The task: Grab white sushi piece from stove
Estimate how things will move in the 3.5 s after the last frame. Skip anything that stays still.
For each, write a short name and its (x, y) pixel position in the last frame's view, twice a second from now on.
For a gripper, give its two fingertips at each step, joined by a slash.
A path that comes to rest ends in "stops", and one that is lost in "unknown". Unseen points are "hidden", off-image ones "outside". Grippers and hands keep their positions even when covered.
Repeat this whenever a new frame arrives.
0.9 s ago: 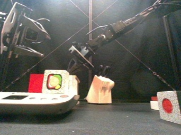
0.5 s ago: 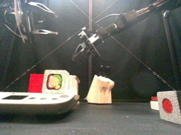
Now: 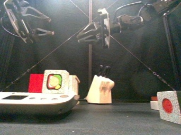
left gripper: (51, 20)/(54, 33) (48, 26)/(51, 38) (44, 32)/(47, 43) (44, 34)/(46, 44) (43, 34)/(46, 45) stops
right gripper: (77, 37)/(78, 41) (76, 52)/(78, 58) (75, 67)/(79, 75) (74, 73)/(78, 81) (71, 77)/(75, 85) (71, 80)/(75, 88) (69, 81)/(74, 90) (69, 81)/(74, 90)

